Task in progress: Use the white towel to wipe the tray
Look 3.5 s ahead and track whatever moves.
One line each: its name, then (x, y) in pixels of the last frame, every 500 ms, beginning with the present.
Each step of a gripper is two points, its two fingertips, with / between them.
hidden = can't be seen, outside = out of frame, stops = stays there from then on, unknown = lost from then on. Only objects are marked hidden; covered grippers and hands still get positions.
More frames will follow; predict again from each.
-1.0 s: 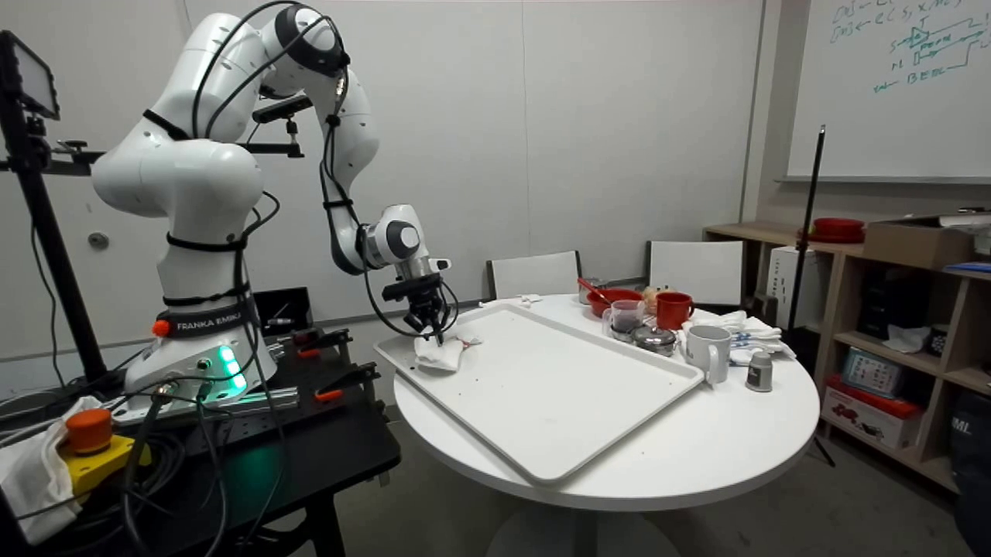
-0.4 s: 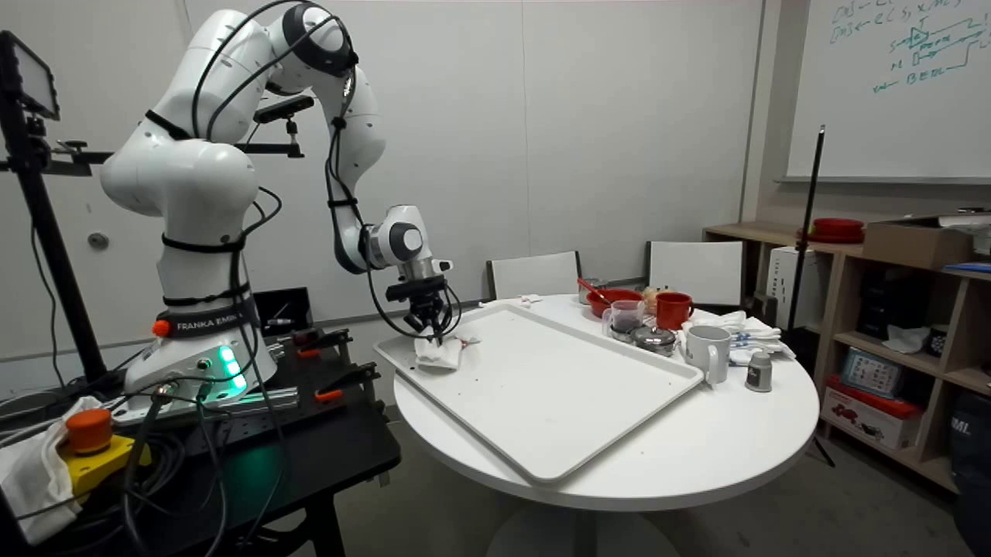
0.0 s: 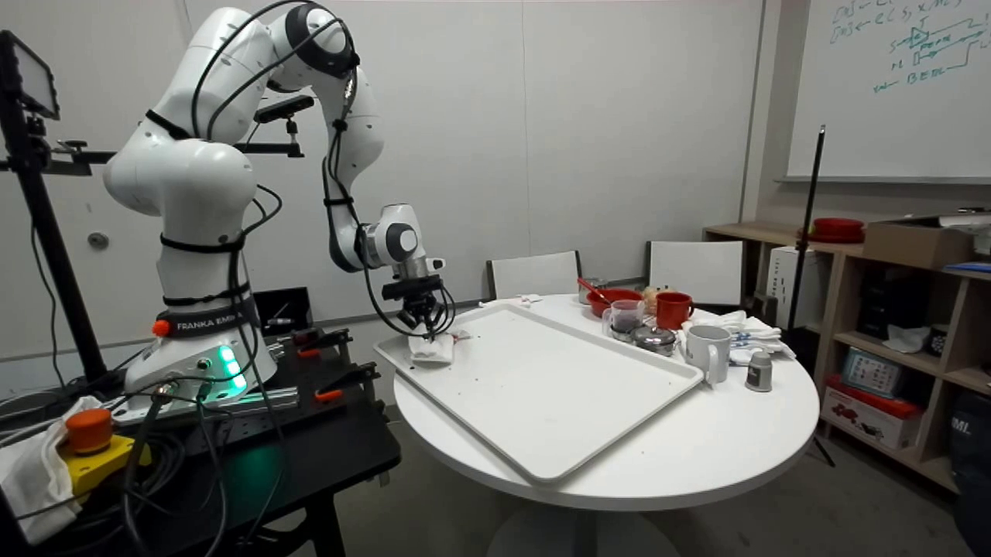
gripper: (430, 341)/(427, 342) (426, 339)/(423, 339) (420, 338)/(417, 338) (417, 338)/(414, 338) (424, 335)/(408, 338) (430, 319)/(401, 326) (432, 307)/(402, 311) (456, 306)/(427, 305)

